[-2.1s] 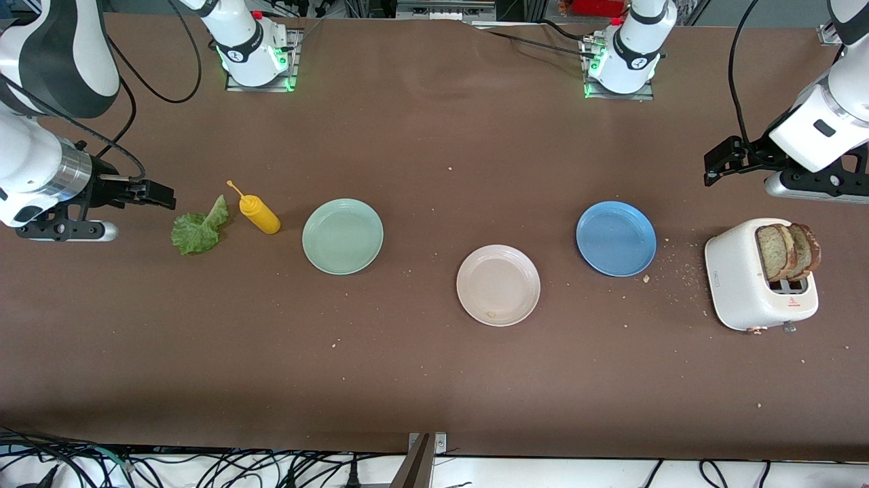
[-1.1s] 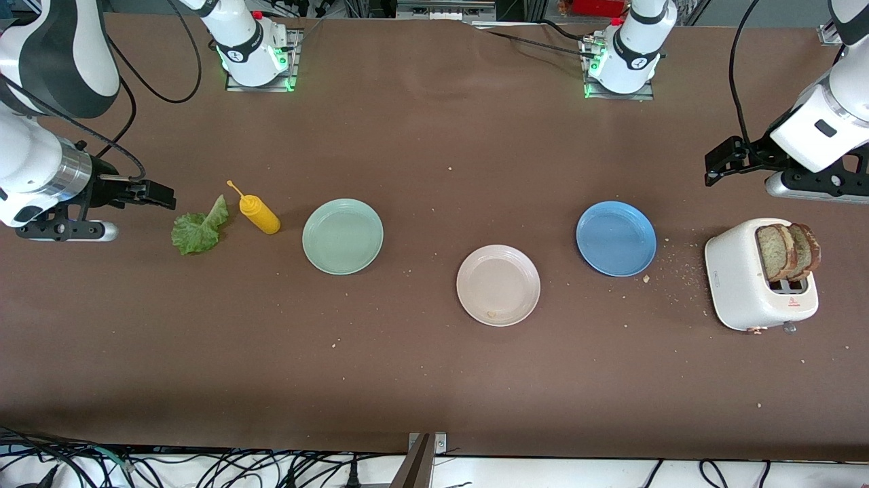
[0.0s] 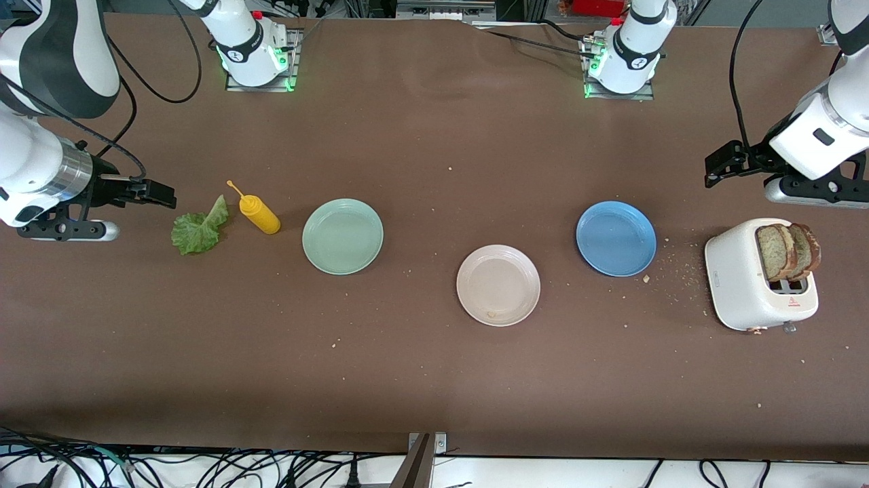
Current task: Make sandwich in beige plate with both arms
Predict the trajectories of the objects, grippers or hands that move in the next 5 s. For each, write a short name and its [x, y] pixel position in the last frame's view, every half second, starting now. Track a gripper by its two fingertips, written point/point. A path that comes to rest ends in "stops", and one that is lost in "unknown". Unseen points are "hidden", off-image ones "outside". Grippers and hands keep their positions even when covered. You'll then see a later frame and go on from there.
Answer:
slice of bread: [773, 253] [773, 253] [773, 253] [773, 253] [773, 253] [773, 253] [778, 251] [785, 241] [690, 243] [573, 255] [509, 281]
robot's left gripper: [708, 182]/[763, 187] [724, 192]/[776, 194] [757, 225]/[811, 224] [766, 266]/[816, 264] [757, 265]/[804, 263] [755, 250]/[783, 248] [777, 243]/[783, 242] [798, 226]/[802, 226] [697, 223]/[701, 223] [578, 247]/[580, 247] [520, 276]/[521, 276]

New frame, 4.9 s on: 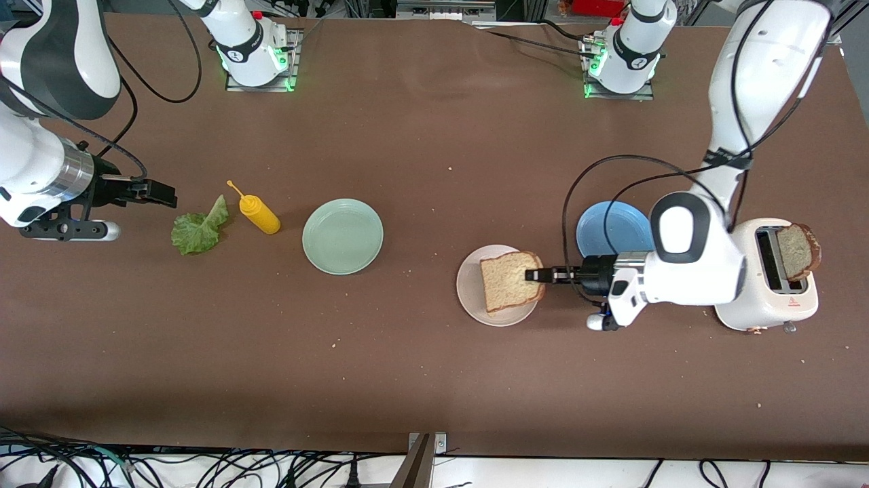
robot's left gripper: [528, 273]/[530, 273] [507, 278]/[509, 278] [508, 278]/[517, 284] [522, 271]/[539, 287] [550, 257]/[574, 277] [584, 233]/[621, 251] [643, 194]/[695, 208] [674, 177]/[728, 186] [679, 168]/[732, 176] stops
robot's right gripper: [127, 202]/[173, 203] [127, 202]/[173, 203] [127, 202]/[173, 203] [127, 202]/[173, 203] [127, 202]/[173, 203] [127, 202]/[173, 203] [127, 202]/[173, 203] [127, 202]/[173, 203] [129, 202]/[175, 202] [143, 217]/[186, 216] [155, 239]/[180, 213]

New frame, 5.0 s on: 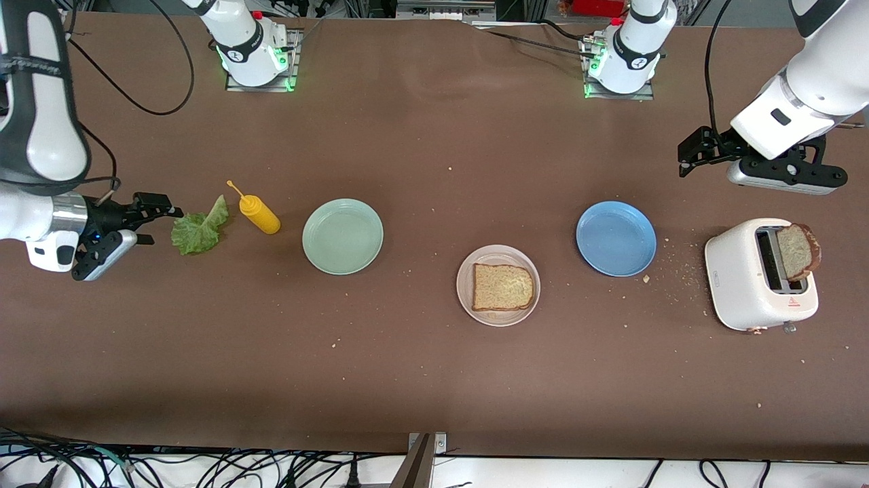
robot's right gripper: [154, 239]/[180, 214] [157, 240]/[180, 212] [158, 240]/[180, 212] [161, 241]/[181, 211] [164, 240]/[183, 210] [164, 240]/[183, 210] [179, 238]/[190, 203] [180, 238]/[191, 202] stops

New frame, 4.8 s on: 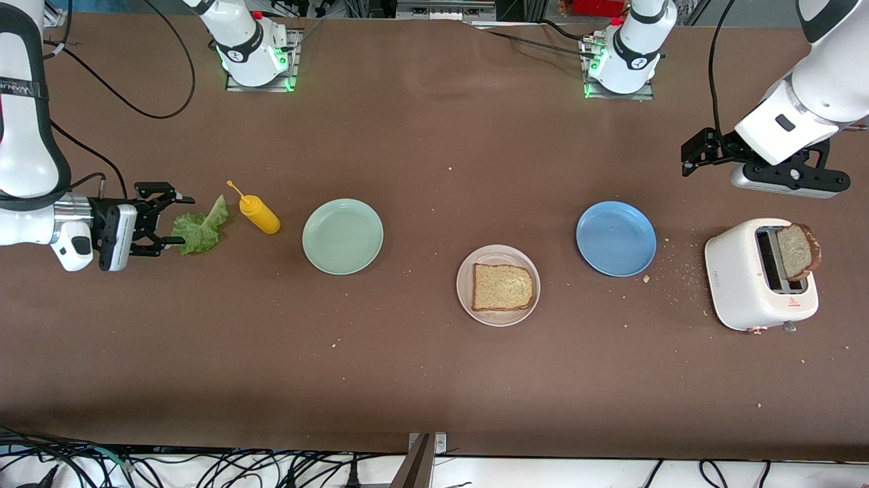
robot's right gripper: [184, 238]/[193, 202] [186, 238]/[194, 201] [186, 238]/[194, 201] [190, 239]/[196, 201] [209, 246]/[208, 210] [212, 249]/[210, 213] [225, 245]/[222, 210] [247, 238]/[243, 203] [263, 237]/[259, 202] [273, 234]/[269, 201] [277, 226]/[275, 212]

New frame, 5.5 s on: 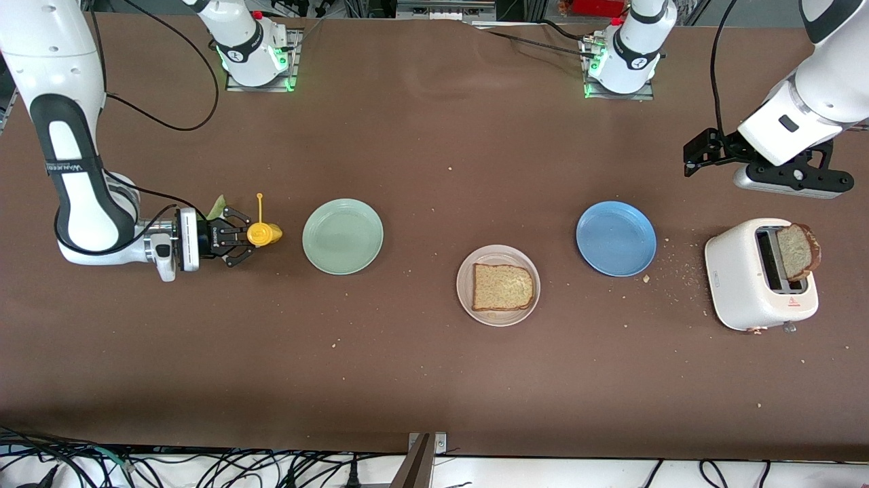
yellow mustard bottle: [263, 233] [293, 249] [356, 257] [419, 256] [429, 256] [430, 258] [393, 258] [330, 251] [266, 244] [246, 226] [251, 216]
robot's right gripper: [274, 237]/[273, 230] [292, 249]/[293, 243] [343, 253]/[345, 247] [396, 252]/[399, 246] [422, 258]/[424, 254] [421, 261]/[422, 257] [392, 276]/[394, 270] [316, 275]/[318, 269] [256, 255]/[256, 248] [257, 226]/[256, 220] [265, 221]/[264, 215]

